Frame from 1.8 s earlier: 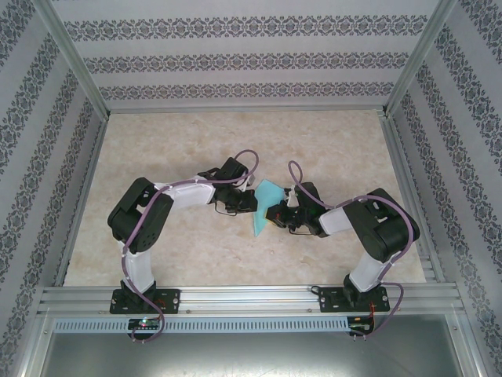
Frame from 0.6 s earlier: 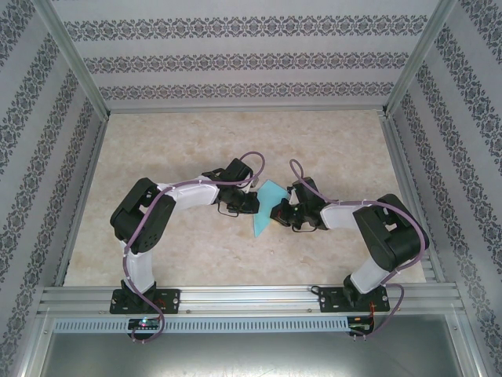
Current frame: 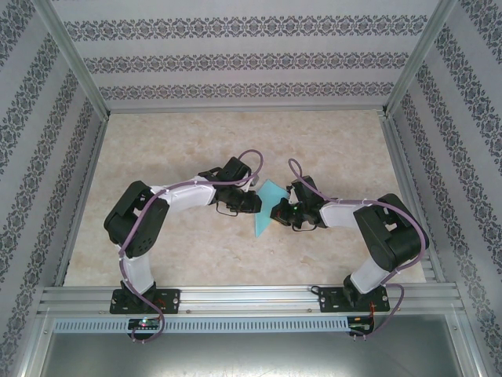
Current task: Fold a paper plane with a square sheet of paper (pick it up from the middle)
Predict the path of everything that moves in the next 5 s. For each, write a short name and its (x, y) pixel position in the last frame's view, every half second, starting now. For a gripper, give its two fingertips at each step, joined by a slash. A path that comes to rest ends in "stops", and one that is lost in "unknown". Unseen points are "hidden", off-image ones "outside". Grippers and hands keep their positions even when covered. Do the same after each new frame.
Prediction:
robot's left gripper: (255, 210)/(260, 210) (256, 212)/(259, 212) (262, 213)/(263, 214) (264, 219)/(265, 219) (267, 219)/(269, 219) (269, 218)/(270, 218) (269, 218)/(270, 218) (269, 219)/(270, 219) (269, 219)/(271, 220) (267, 216)/(273, 217) (258, 218)/(266, 220)
robot's right gripper: (271, 217)/(272, 217) (271, 217)/(271, 217) (271, 217)/(271, 217) (271, 216)/(271, 216) (272, 216)/(272, 216) (275, 214)/(275, 214) (274, 208)/(277, 211) (274, 205)/(277, 208) (276, 211)/(277, 212) stops

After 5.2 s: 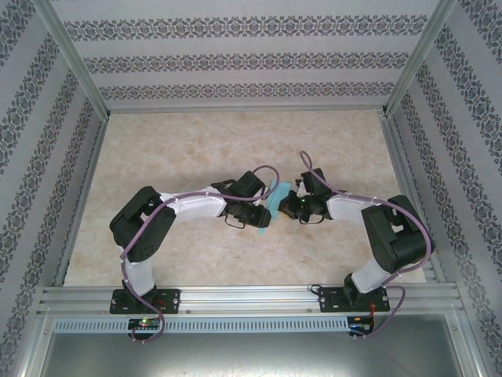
robot's left gripper: (259, 221)/(267, 223) (258, 224)/(265, 226) (258, 224)/(262, 226) (258, 224)/(260, 226) (258, 223)/(260, 226) (257, 222)/(259, 224) (256, 221)/(259, 224) (257, 223)/(262, 229) (256, 204)/(260, 206) (263, 212)/(265, 213) (265, 213)/(267, 214)

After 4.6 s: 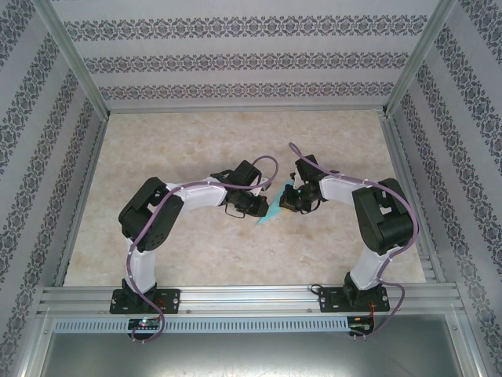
robot's right gripper: (283, 207)/(283, 207) (283, 207)/(283, 207) (283, 207)/(283, 207) (283, 206)/(283, 206) (283, 204)/(283, 204) (285, 205)/(289, 206) (286, 204)/(288, 205) (275, 198)/(275, 198) (277, 200)/(277, 200) stops

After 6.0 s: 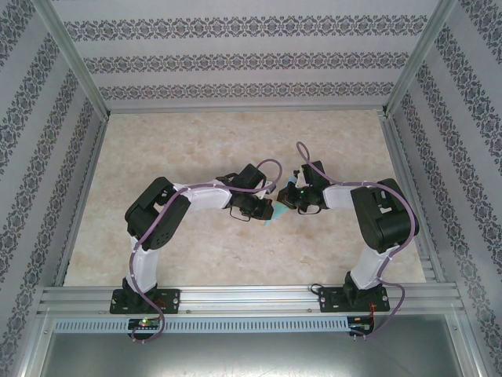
robot's right gripper: (279, 201)/(279, 201) (279, 201)/(279, 201) (279, 201)/(280, 201) (280, 201)/(280, 201) (280, 201)/(280, 201) (280, 201)/(280, 201) (280, 201)/(280, 201) (285, 200)/(285, 200) (290, 196)/(290, 196) (295, 190)/(295, 190) (306, 178)/(307, 178)

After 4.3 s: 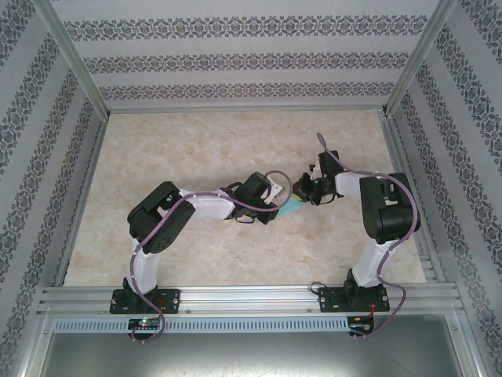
light blue folded paper: (292, 200) (292, 199) (292, 199) (291, 200) (291, 200) (291, 201) (287, 202) (283, 204) stops
robot's left gripper: (273, 214)/(274, 215) (272, 215)/(273, 215) (272, 215)/(273, 215) (273, 215)/(273, 215) (272, 215)/(272, 215) (271, 215)/(272, 216) (269, 217)/(271, 218) (262, 218)/(271, 223) (263, 212)/(274, 219) stops
robot's right gripper: (292, 193)/(292, 193) (297, 185)/(297, 186) (312, 172)/(312, 172) (286, 190)/(286, 190) (288, 191)/(288, 191) (300, 179)/(300, 179) (306, 173)/(306, 173) (305, 173)/(311, 179) (307, 188)/(314, 194) (307, 190)/(314, 196) (305, 195)/(312, 201)

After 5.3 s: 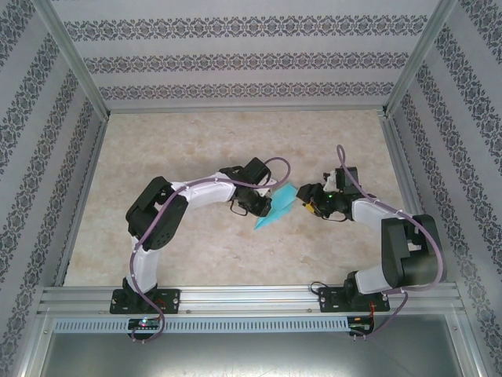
robot's right gripper: (296, 196)/(303, 204) (276, 202)/(283, 210) (271, 207)/(279, 216) (272, 207)/(282, 217) (267, 206)/(277, 217) (269, 202)/(280, 211) (269, 206)/(282, 214) (265, 207)/(277, 215) (263, 205)/(274, 214) (266, 210)/(278, 220) (263, 211)/(276, 221)

